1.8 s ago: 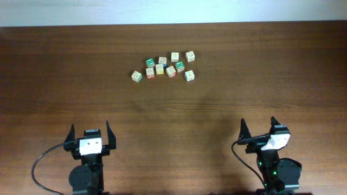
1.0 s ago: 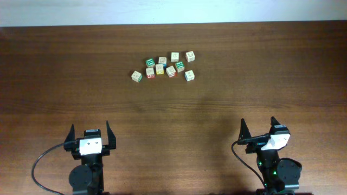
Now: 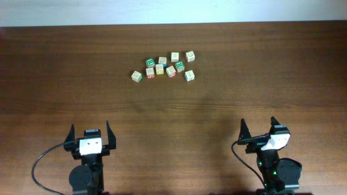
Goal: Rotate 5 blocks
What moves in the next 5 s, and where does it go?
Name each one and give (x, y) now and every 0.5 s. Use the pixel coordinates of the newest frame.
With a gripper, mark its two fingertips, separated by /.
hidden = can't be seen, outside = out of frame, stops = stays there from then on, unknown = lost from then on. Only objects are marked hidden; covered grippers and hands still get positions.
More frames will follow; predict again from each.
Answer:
robot's left gripper: (73, 126)/(104, 122) (73, 126)/(104, 122) (73, 126)/(104, 122) (73, 126)/(104, 122) (75, 125)/(106, 122) (79, 123)/(110, 123) (79, 99)/(113, 104) (91, 73)/(119, 74) (91, 67)/(118, 66) stops
robot's right gripper: (243, 120)/(271, 118) (243, 120)/(271, 118) (243, 120)/(271, 118) (243, 120)/(271, 118) (244, 119)/(272, 117) (244, 118)/(272, 116) (246, 95)/(276, 91) (214, 72)/(238, 68) (182, 67)/(202, 60) (182, 71)/(195, 67) (184, 72)/(193, 70)

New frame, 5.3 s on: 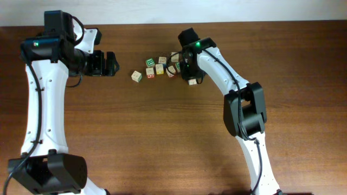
wooden block with blue side: (192, 81) (201, 98) (204, 103) (205, 105) stops
robot's right gripper: (189, 79)/(195, 78) (199, 99)/(206, 97) (199, 100)/(207, 99) (201, 105)/(211, 104) (201, 106)/(209, 102) (203, 81)/(214, 75) (200, 106)/(210, 100) (200, 105)/(209, 101) (203, 106)/(210, 104) (201, 107)/(213, 107) (182, 52)/(200, 47)

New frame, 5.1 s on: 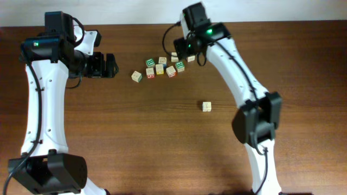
wooden block with green face: (180, 67) (180, 67) hidden hidden (187, 107) (194, 110) (195, 106) stops
robot's right gripper: (178, 52)/(194, 46) (171, 65)/(182, 59) (176, 67)/(185, 62) (184, 79)/(189, 78) (187, 111)/(192, 110) (192, 113)/(199, 111) (190, 106)/(200, 104) (185, 96)/(190, 95) (188, 102)/(193, 101) (181, 103)/(186, 102) (187, 106)/(192, 105)

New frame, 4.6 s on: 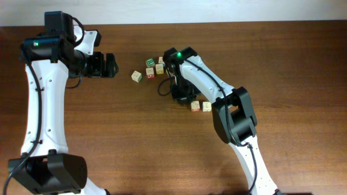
wooden block with red side: (171, 72) (171, 72) (171, 72) (171, 72) (174, 81) (182, 97) (187, 107) (188, 108) (190, 107) (192, 106) (192, 106)
robot's right gripper: (184, 105)/(189, 104) (187, 106)/(192, 105) (177, 89)/(186, 86) (164, 70)/(174, 65) (169, 73)/(174, 70) (180, 100)/(185, 99) (183, 105)/(190, 104) (173, 101)/(179, 99) (178, 110)/(184, 108) (177, 103)/(185, 100) (158, 63)/(170, 61)

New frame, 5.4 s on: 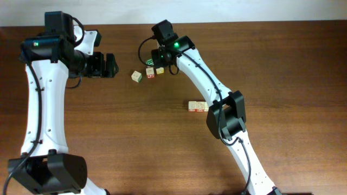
wooden block with yellow side: (159, 69) (167, 84) (175, 99) (180, 104) (182, 103) (182, 103) (182, 103) (183, 104) (185, 106) stops
robot's right gripper: (155, 61)/(165, 59) (157, 68)/(164, 66) (171, 99)/(177, 98) (176, 105)/(182, 104) (179, 104)/(186, 103) (175, 100)/(186, 99) (177, 96)/(179, 96) (181, 99)/(183, 99) (185, 101)/(187, 100) (188, 99)/(194, 98) (167, 113)/(170, 112)

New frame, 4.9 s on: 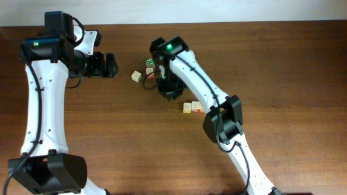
robot's left gripper: (90, 71)/(117, 70) (90, 71)/(117, 70) (90, 71)/(117, 70) (90, 71)/(117, 70) (90, 71)/(117, 70) (90, 71)/(117, 70) (90, 71)/(117, 70) (90, 71)/(117, 70) (89, 71)/(116, 70) (69, 70)/(99, 69) (37, 76)/(69, 68)
robot's right gripper: (169, 101)/(172, 101) (173, 98)/(179, 96) (175, 118)/(176, 118) (186, 119)/(188, 119) (183, 114)/(185, 114) (184, 112)/(185, 112) (182, 109)/(184, 108) (164, 81)/(174, 79) (158, 78)/(171, 77) (146, 64)/(158, 62) (140, 69)/(152, 67)

